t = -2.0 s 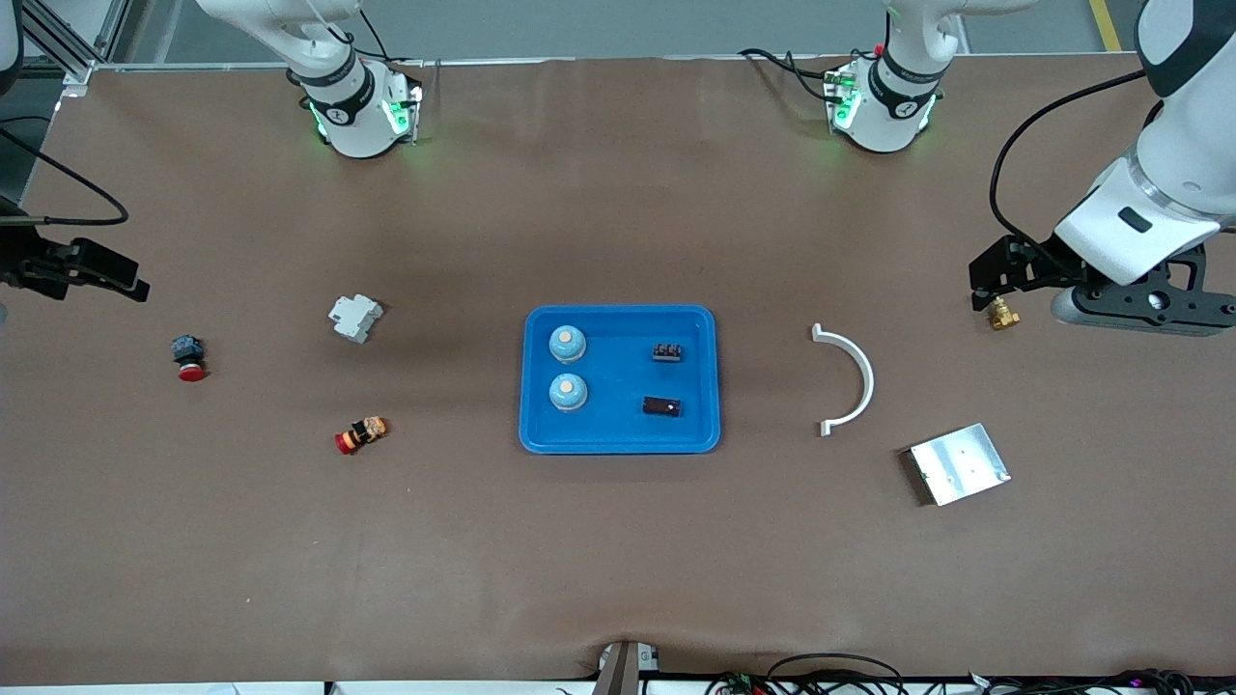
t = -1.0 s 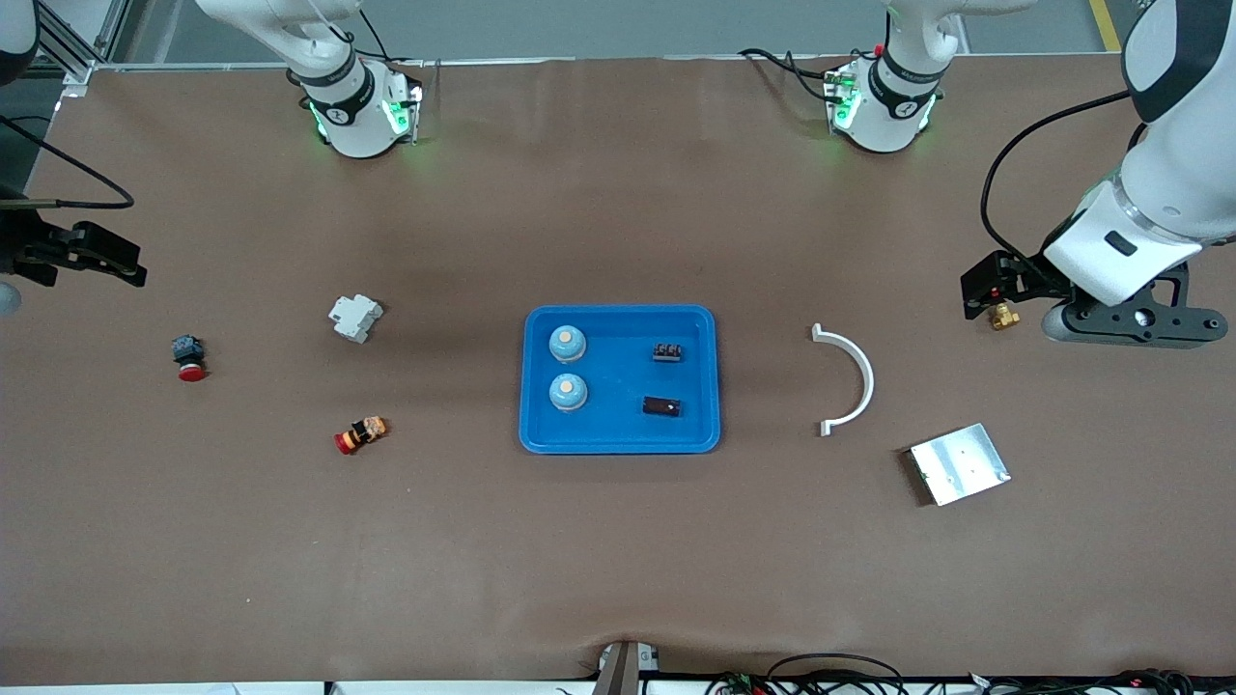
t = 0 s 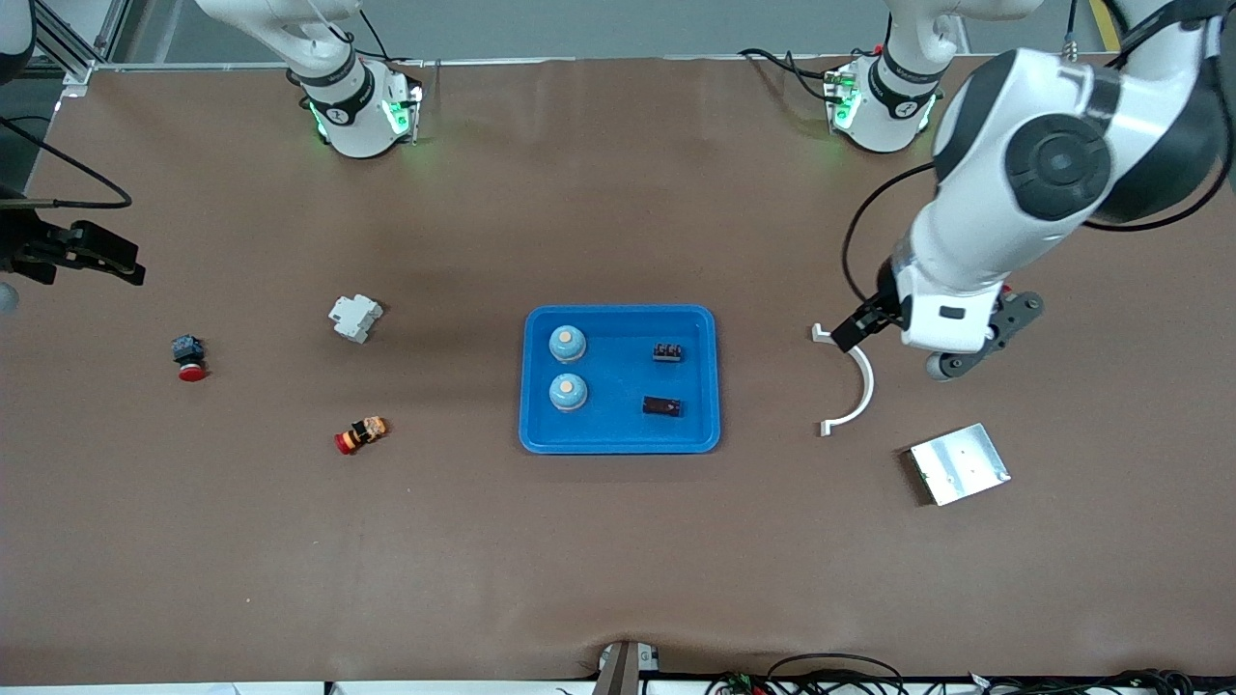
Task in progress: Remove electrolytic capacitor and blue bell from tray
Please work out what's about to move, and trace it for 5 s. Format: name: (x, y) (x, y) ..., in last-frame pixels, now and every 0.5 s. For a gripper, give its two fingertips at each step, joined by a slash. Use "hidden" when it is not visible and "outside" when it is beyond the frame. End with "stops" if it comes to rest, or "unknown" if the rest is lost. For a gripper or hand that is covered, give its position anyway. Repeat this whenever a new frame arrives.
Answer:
robot's left gripper: (844, 340)/(897, 299) (778, 364)/(805, 308) (743, 395)/(753, 338) (734, 406)/(741, 350) (711, 409)/(714, 356) (687, 401)/(688, 350) (675, 418)/(676, 368) (667, 426)/(669, 377) (665, 430)/(667, 382) (659, 427)/(662, 380) (659, 417)/(660, 400)
robot's right gripper: (57, 276)/(139, 277) (61, 276)/(142, 276) (65, 276)/(145, 276) (78, 277)/(154, 276) (89, 282)/(166, 279) (164, 304)/(237, 303) (238, 315)/(306, 323) (364, 326)/(425, 343) (438, 343)/(493, 363) (488, 345)/(539, 366) (506, 360)/(552, 383)

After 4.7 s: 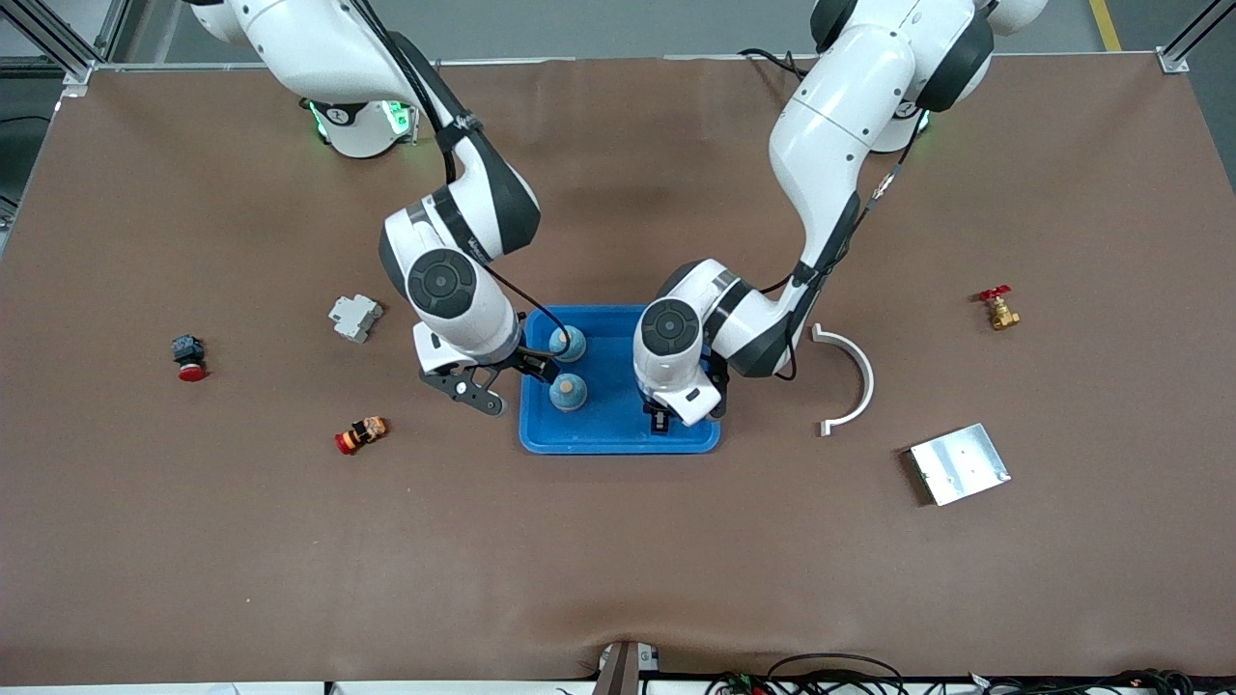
light blue bell: (568, 392) (568, 392) (568, 392) (568, 392) (568, 392) (568, 392) (568, 392) (568, 392) (568, 392) (568, 392) (498, 383)
robot's left gripper: (658, 423)/(660, 385) (659, 417)/(659, 401) (654, 418)/(660, 403) (661, 403)/(672, 390) (681, 402)/(698, 394) (741, 405)/(760, 402) (762, 385)/(782, 384) (776, 366)/(794, 365) (768, 348)/(785, 349) (778, 367)/(794, 368) (805, 386)/(821, 388)
robot's right gripper: (494, 352)/(543, 375) (511, 361)/(557, 384) (522, 362)/(567, 386) (531, 365)/(574, 390) (539, 369)/(581, 394) (547, 370)/(589, 395) (549, 371)/(590, 396) (551, 371)/(592, 395) (554, 376)/(592, 399) (561, 380)/(590, 397) (545, 369)/(575, 388)

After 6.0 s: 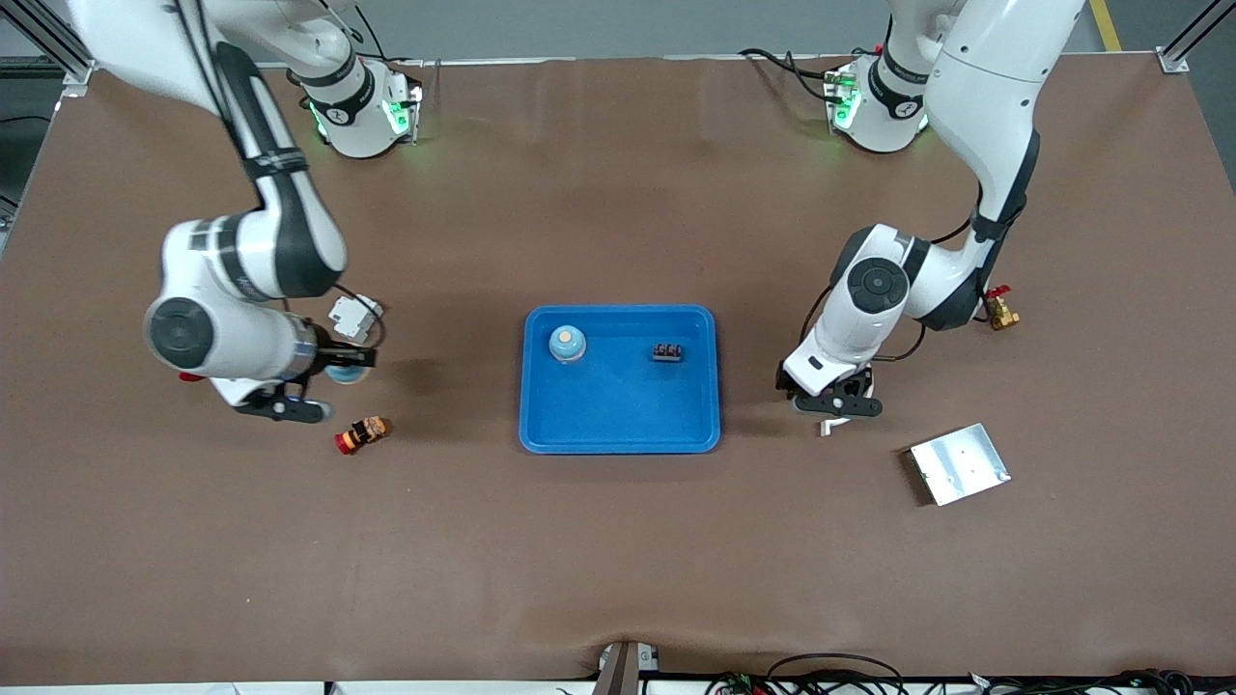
light blue bell: (346, 365) (304, 357) (262, 349) (232, 342) (241, 339) (246, 332) (249, 326) hidden (249, 326) stops
robot's left gripper: (791, 396)/(833, 399) (772, 405)/(819, 383) (772, 405)/(819, 383) (768, 406)/(813, 381) (767, 406)/(811, 380) (766, 407)/(808, 379) (766, 407)/(808, 379) (762, 408)/(799, 375) (756, 438)/(797, 409) (746, 422)/(790, 394) (721, 415)/(742, 371)
robot's right gripper: (326, 352)/(363, 356) (210, 350)/(246, 347) (198, 340)/(232, 334) (212, 336)/(246, 330) (196, 337)/(243, 329) (209, 343)/(261, 339) (251, 345)/(306, 347) (362, 342)/(418, 352) (483, 332)/(534, 347) (534, 338)/(580, 359) (545, 340)/(590, 361)

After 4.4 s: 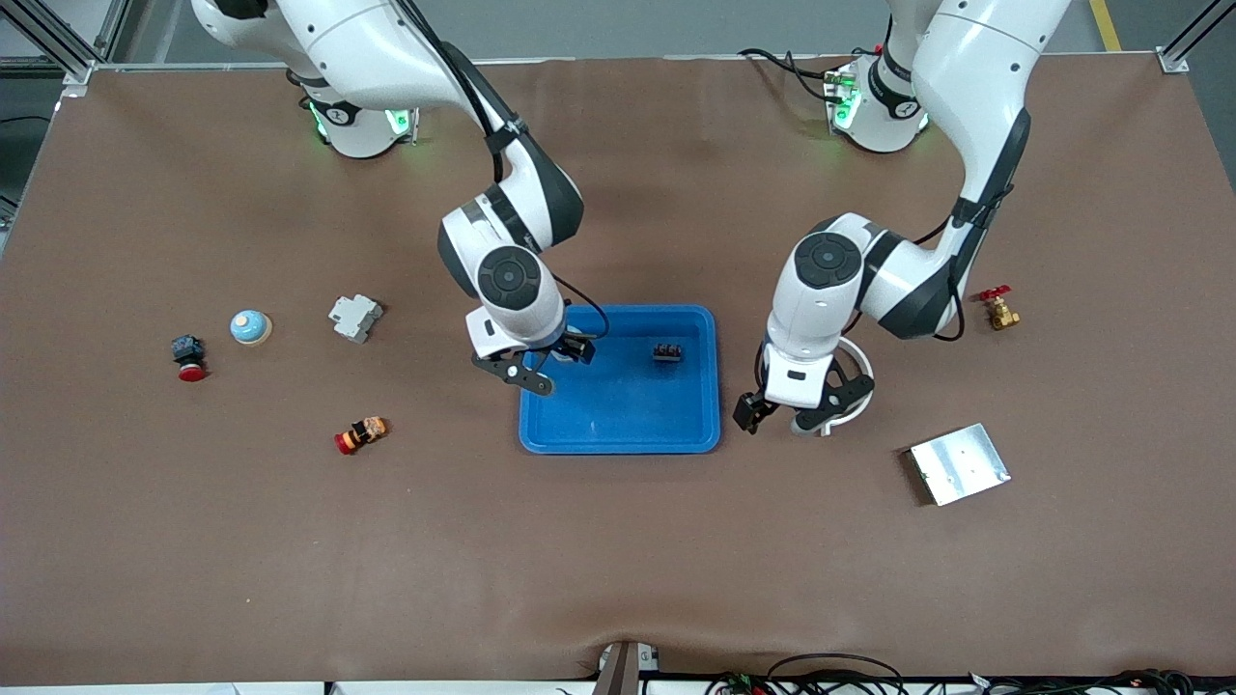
light blue bell: (566, 344) hidden hidden hidden hidden hidden hidden (548, 349) (489, 361) (366, 385) (290, 392)
robot's left gripper: (751, 429)/(795, 402) (729, 416)/(756, 374) (697, 416)/(710, 369) (684, 413)/(688, 364) (668, 400)/(672, 352) (661, 391)/(665, 343) (657, 379)/(662, 333) (661, 369)/(667, 323) (663, 370)/(669, 324) (664, 371)/(670, 326) (665, 363)/(667, 343)
robot's right gripper: (529, 335)/(576, 355) (543, 341)/(588, 361) (548, 338)/(592, 359) (549, 338)/(593, 358) (549, 337)/(593, 357) (551, 338)/(591, 357) (557, 343)/(586, 357) (543, 351)/(572, 368) (468, 362)/(499, 379) (340, 386)/(374, 399) (267, 397)/(300, 407)

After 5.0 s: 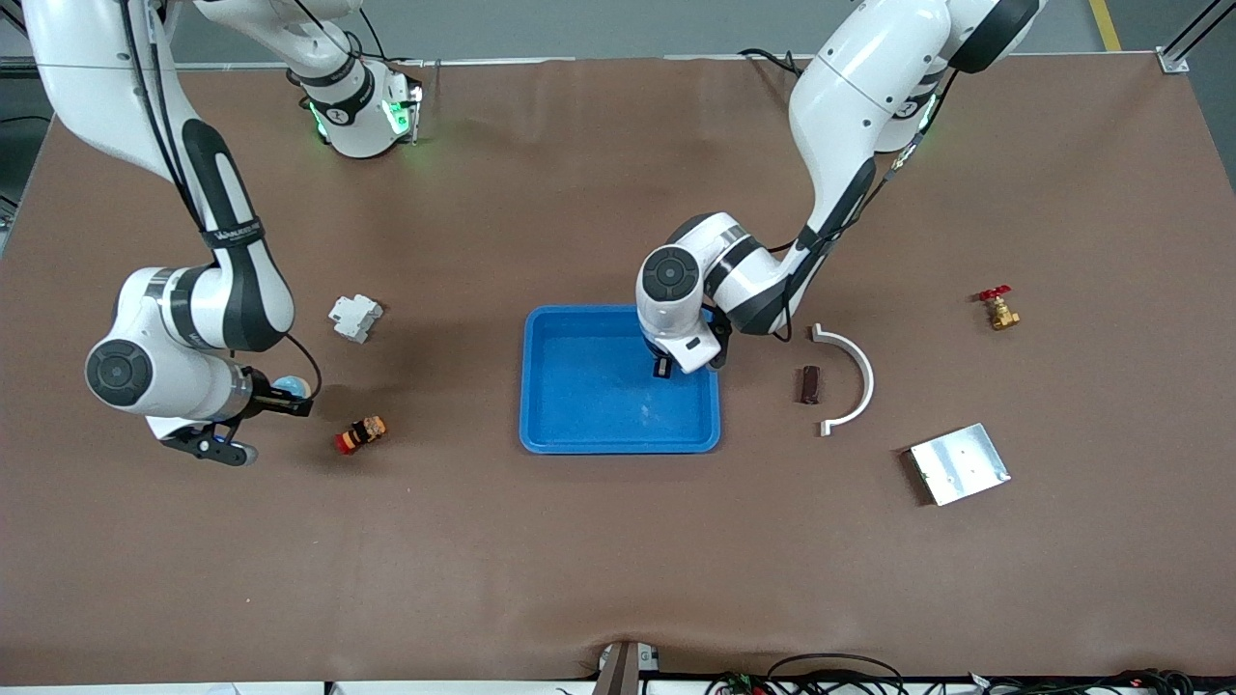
light blue bell: (290, 392) (296, 398) (309, 394) stops
robot's left gripper: (664, 364)/(667, 341) (662, 366)/(665, 349) (674, 376)/(679, 359) (686, 386)/(698, 371) (711, 394)/(728, 384) (822, 389)/(844, 386) (914, 399)/(935, 400) (909, 382)/(929, 384) (890, 378)/(909, 380) stops
robot's right gripper: (270, 396)/(304, 405) (276, 400)/(309, 409) (271, 396)/(319, 409) (248, 398)/(299, 412) (169, 359)/(232, 374) (84, 279)/(156, 297) (67, 275)/(144, 290) (41, 278)/(123, 286) (38, 279)/(121, 285) (35, 281)/(117, 288) (29, 293)/(111, 300)

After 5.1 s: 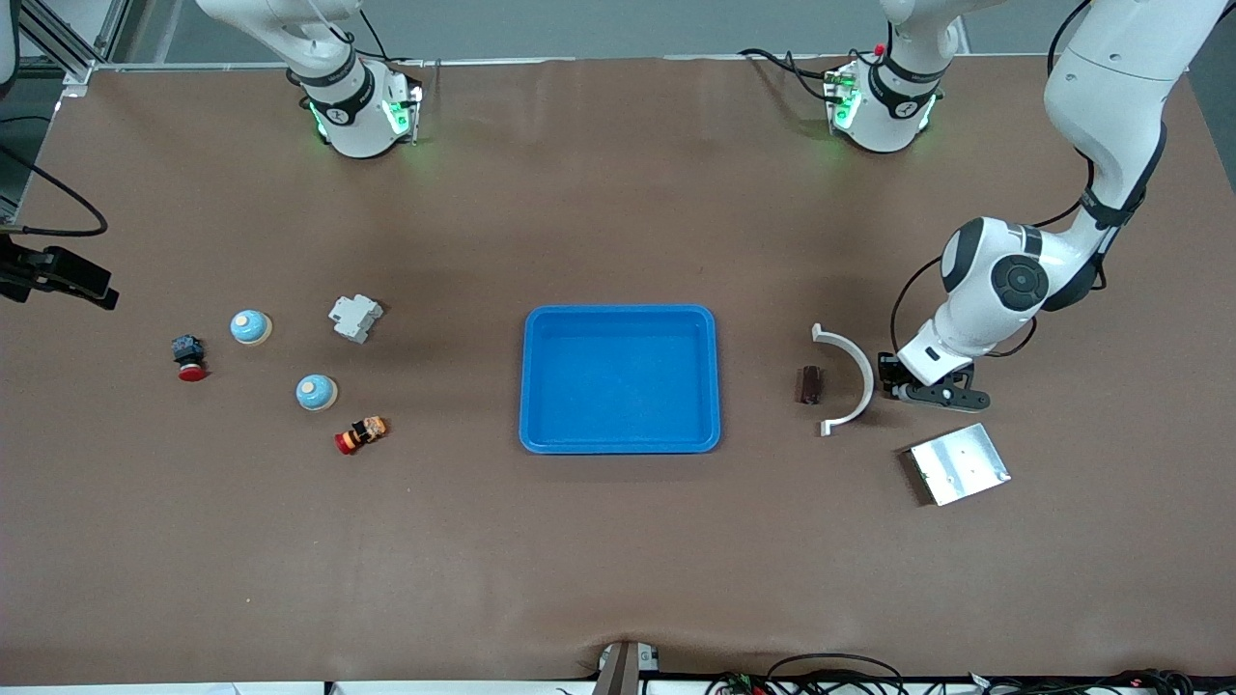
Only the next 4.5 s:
robot's left gripper: (888, 386)/(906, 389) (888, 386)/(909, 389) (878, 380)/(928, 387) (888, 380)/(939, 386) (892, 385)/(945, 390) (889, 392)/(942, 397) (893, 388)/(949, 393) (897, 382)/(957, 384) (905, 382)/(968, 382) (945, 342)/(1015, 340)
robot's right gripper: (30, 295)/(111, 302) (33, 271)/(113, 278) (26, 268)/(106, 276) (24, 270)/(105, 278) (26, 271)/(106, 278) (26, 272)/(107, 279) (7, 271)/(90, 279) stops

